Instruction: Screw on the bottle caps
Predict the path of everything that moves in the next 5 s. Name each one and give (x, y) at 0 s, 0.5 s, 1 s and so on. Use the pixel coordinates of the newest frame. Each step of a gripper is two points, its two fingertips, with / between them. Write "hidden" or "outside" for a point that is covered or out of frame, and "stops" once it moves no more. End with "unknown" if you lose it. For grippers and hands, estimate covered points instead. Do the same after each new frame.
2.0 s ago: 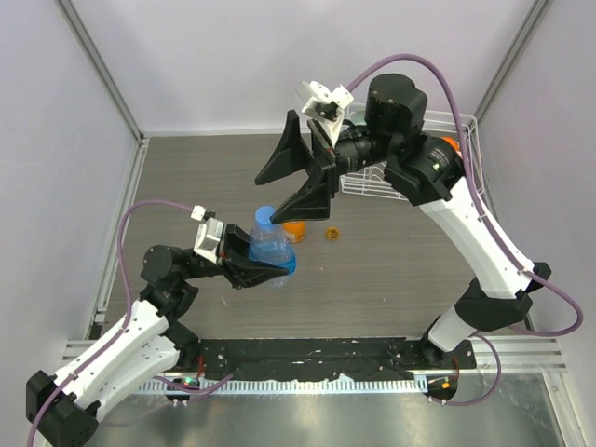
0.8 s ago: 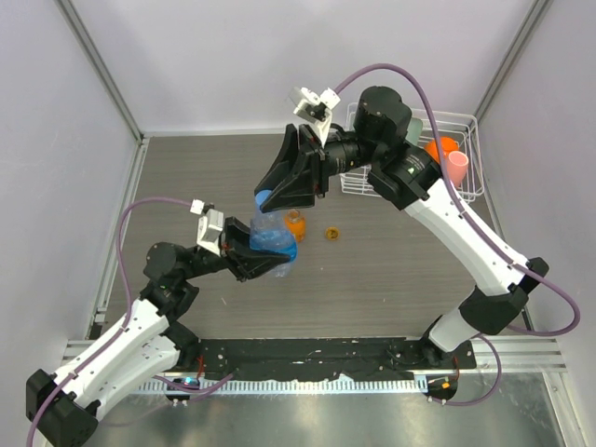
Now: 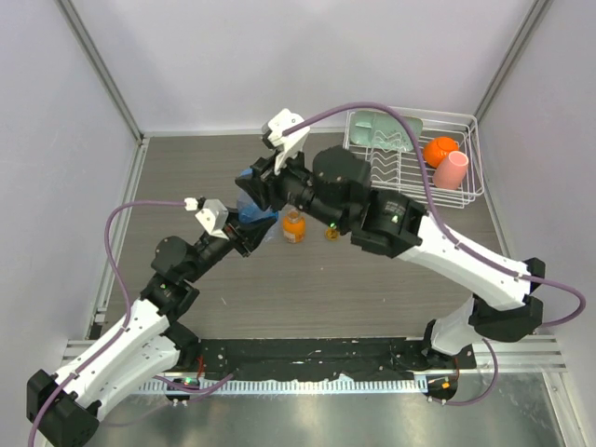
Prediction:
clear water bottle with blue label: (256, 207) (253, 205) (260, 221) (274, 251) (274, 253) (273, 248) (271, 237) (265, 224) (258, 217) (262, 226) (270, 245)
robot's left gripper: (267, 208)/(274, 215) (263, 208)/(270, 214) (270, 217)/(276, 224) (289, 261)/(289, 272) (288, 258)/(289, 269) (288, 253)/(288, 264) (285, 241)/(287, 251) (277, 226)/(282, 234) (272, 223)/(278, 231) (271, 222)/(277, 230) (286, 263)/(286, 274)
robot's right gripper: (238, 181)/(249, 171) (232, 180)/(259, 167) (270, 161)/(295, 129) (265, 228)/(257, 195) (264, 233)/(256, 215) (261, 229)/(256, 215) (256, 210)/(256, 197) (243, 190)/(252, 178) (242, 175)/(257, 169) (253, 164)/(281, 139) (270, 214)/(266, 184)

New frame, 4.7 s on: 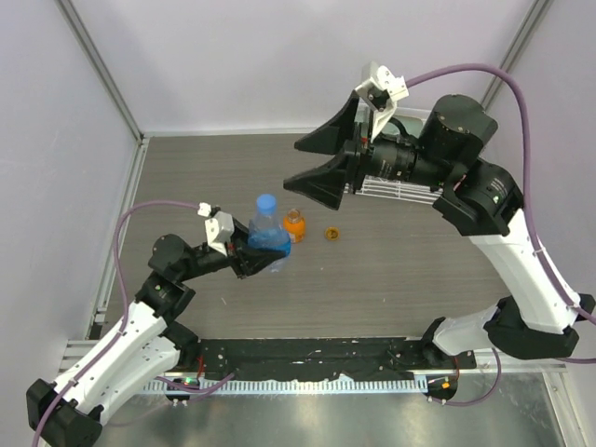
clear water bottle with blue label: (269, 236) (271, 254) (272, 250) (272, 246) (269, 239) (259, 227) (258, 226) (256, 226) (248, 215) (234, 202) (197, 205)
robot's left gripper: (282, 242)/(285, 252) (286, 266)/(285, 277) (287, 257)/(287, 268) (286, 253)/(287, 263) (283, 243)/(285, 253) (274, 230)/(278, 239) (272, 232)/(277, 241) (269, 230)/(274, 239) (247, 212)/(270, 243) (158, 207)/(200, 227) (129, 205)/(174, 214)
robot's right gripper: (280, 180)/(291, 145) (271, 228)/(263, 203) (273, 230)/(263, 209) (266, 224)/(261, 210) (260, 213)/(260, 200) (243, 210)/(250, 194) (241, 209)/(250, 192) (238, 203)/(246, 189) (236, 217)/(244, 205) (214, 176)/(222, 167) (180, 187)/(188, 179)

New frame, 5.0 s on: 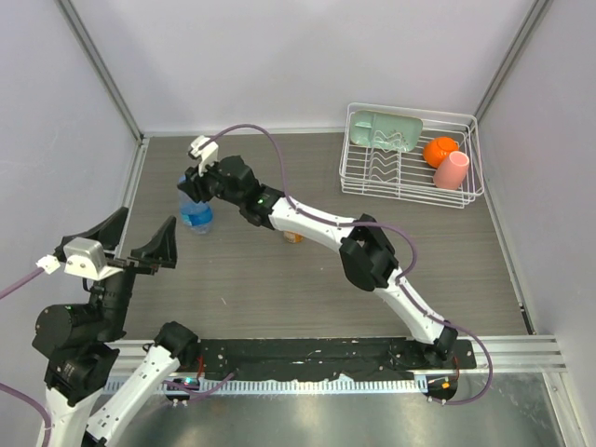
clear water bottle with blue label: (194, 205) (190, 211) (187, 217) stops
robot's left gripper: (130, 206)/(175, 214) (134, 205)/(178, 212) (134, 205)/(178, 212) (134, 205)/(178, 213) (137, 202)/(181, 210) (195, 194)/(232, 213) (291, 181)/(314, 207) (323, 210)/(329, 217) (323, 216)/(337, 233) (327, 218)/(335, 227) (326, 223)/(332, 231)
robot's right gripper: (179, 186)/(186, 179) (171, 201)/(178, 193) (172, 208)/(184, 192) (171, 210)/(186, 190) (187, 214)/(203, 191) (277, 166)/(296, 156) (379, 179)/(385, 179) (407, 189)/(407, 189) (395, 192)/(405, 196) (398, 194)/(399, 194) (399, 194)/(399, 194)

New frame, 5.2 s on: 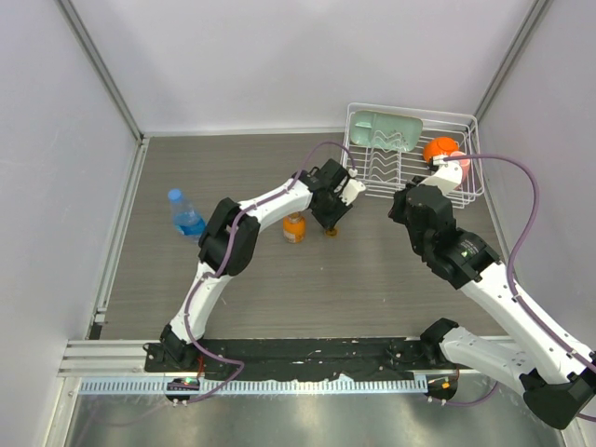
orange bottle cap: (331, 231) (332, 234) (296, 184) (304, 185) (312, 187) (314, 189) (314, 188) (313, 183) stops
robot's left gripper: (329, 226)/(332, 230) (333, 230)/(333, 231) (296, 178)/(296, 178) (302, 183)/(302, 183) (310, 178)/(311, 179) (311, 182)/(312, 182) (311, 182)/(311, 182) (310, 177)/(310, 178) (308, 175)/(308, 176) stops
robot's right gripper: (399, 194)/(399, 194) (399, 192)/(400, 193) (365, 178)/(381, 189) (324, 174)/(319, 194) (319, 164)/(304, 182) (318, 164)/(305, 177) (314, 165)/(301, 179) (312, 166)/(299, 180) (310, 168)/(297, 182) (309, 170)/(298, 181) (306, 172)/(298, 180)

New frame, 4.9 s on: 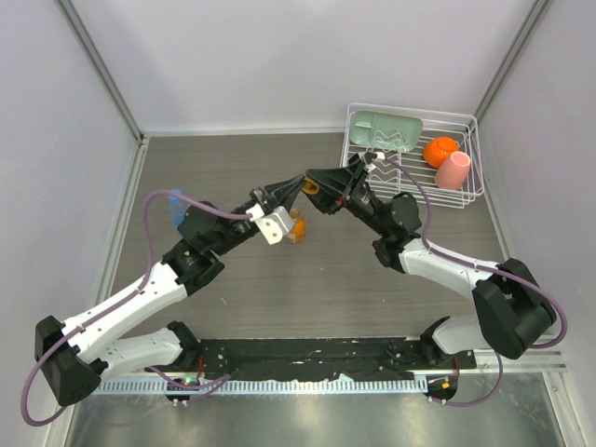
small orange bottle: (294, 226) (294, 226) (294, 226) (294, 226) (294, 226) (294, 226) (296, 230) (299, 238) (303, 255) (307, 273) (308, 283)
robot's left gripper: (305, 179)/(306, 179) (293, 164)/(309, 190) (262, 172)/(292, 201) (279, 210)/(303, 226) (285, 210)/(308, 225) (284, 210)/(306, 225) (297, 212)/(307, 219) (312, 228)/(317, 239) (317, 280)/(319, 291) (322, 271)/(326, 295) (316, 266)/(320, 296)
robot's right gripper: (307, 172)/(298, 181) (305, 174)/(298, 182) (324, 154)/(330, 157) (368, 161)/(380, 162) (369, 164)/(382, 164) (368, 168)/(381, 168) (367, 172)/(380, 172) (368, 170)/(381, 169) (372, 173)/(386, 174) (374, 175)/(388, 175) (376, 175)/(391, 176)

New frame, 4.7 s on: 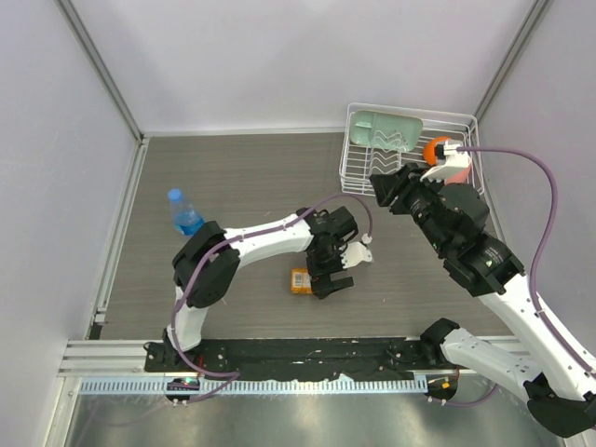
small orange bottle: (308, 281) (308, 285) (307, 288) (315, 282) (322, 271) (323, 269) (321, 271) (321, 269) (326, 262) (327, 267) (326, 269)
robot's left gripper: (318, 271)/(323, 299) (309, 269)/(312, 300) (297, 279)/(298, 309) (301, 274)/(305, 303) (292, 254)/(302, 281) (294, 246)/(304, 275) (305, 265)/(325, 285) (301, 265)/(322, 287) (300, 259)/(321, 280) (302, 260)/(320, 284) (305, 264)/(321, 290)

